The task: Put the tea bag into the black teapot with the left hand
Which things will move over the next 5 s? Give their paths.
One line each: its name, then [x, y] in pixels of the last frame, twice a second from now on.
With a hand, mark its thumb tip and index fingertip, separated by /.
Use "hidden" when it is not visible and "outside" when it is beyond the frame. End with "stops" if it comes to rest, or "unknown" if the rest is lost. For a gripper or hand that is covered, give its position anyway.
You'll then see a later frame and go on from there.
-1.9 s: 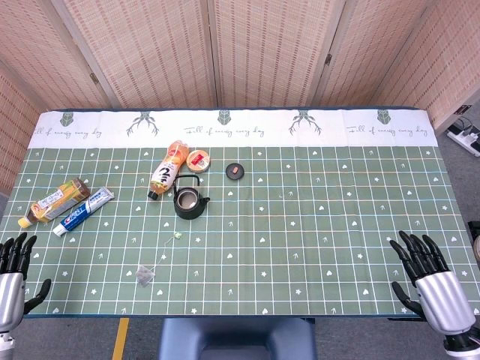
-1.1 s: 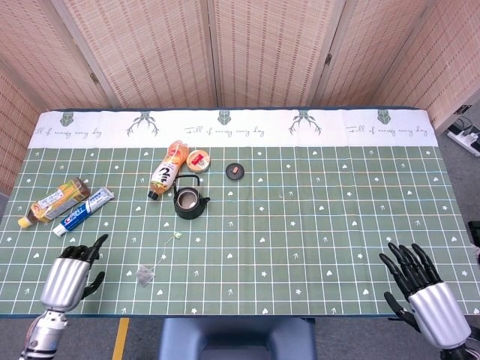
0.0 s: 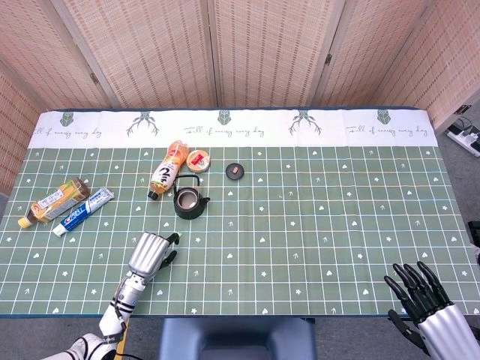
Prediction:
tea bag: [145, 275] [145, 275] [145, 275] [145, 275] [145, 275] [145, 275] [146, 274] [155, 257] [178, 224] [195, 202] [178, 199]
left robot hand: [175, 252]/[177, 241] [174, 243]/[176, 232] [176, 238]/[177, 230] [177, 236]/[177, 230] [177, 234]/[177, 229] [177, 233]/[177, 228] [175, 228]/[175, 224] [172, 214]/[172, 210] [171, 193]/[171, 188] [181, 178]/[181, 172] [174, 171]/[173, 165]

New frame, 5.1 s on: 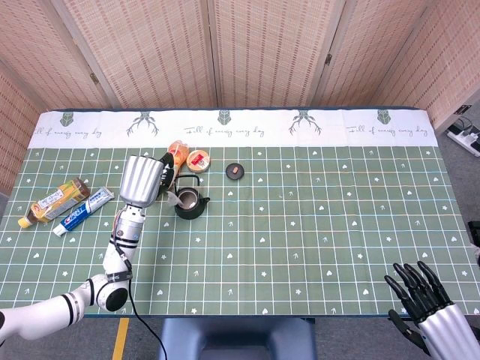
tea bag: [173, 200] [169, 200] [170, 196] [171, 195] [177, 196] [190, 198] stops
left robot hand: [172, 169]/[171, 164] [174, 172]/[173, 167] [181, 170]/[180, 164] [182, 168]/[182, 163] [184, 170]/[184, 165] [186, 173]/[185, 167] [178, 211]/[179, 205] [181, 241]/[181, 237] [175, 259]/[183, 218] [167, 252]/[177, 214] [178, 240]/[187, 204]
right robot hand: [390, 310]/[385, 276] [390, 310]/[385, 276] [392, 311]/[389, 277] [395, 313]/[391, 279] [395, 314]/[393, 279] [396, 314]/[394, 281] [389, 314]/[383, 281] [387, 312]/[381, 278] stops

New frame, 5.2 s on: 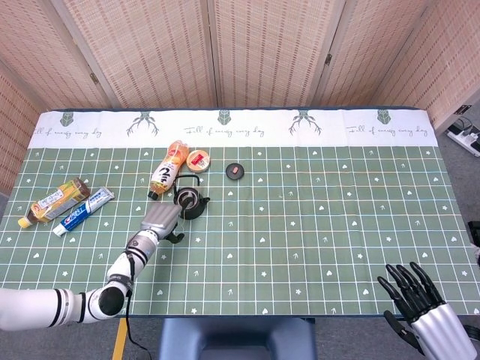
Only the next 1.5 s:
left robot hand: [183, 235]/[191, 200] [181, 235]/[189, 200] [180, 234]/[189, 200] [175, 230]/[184, 193]

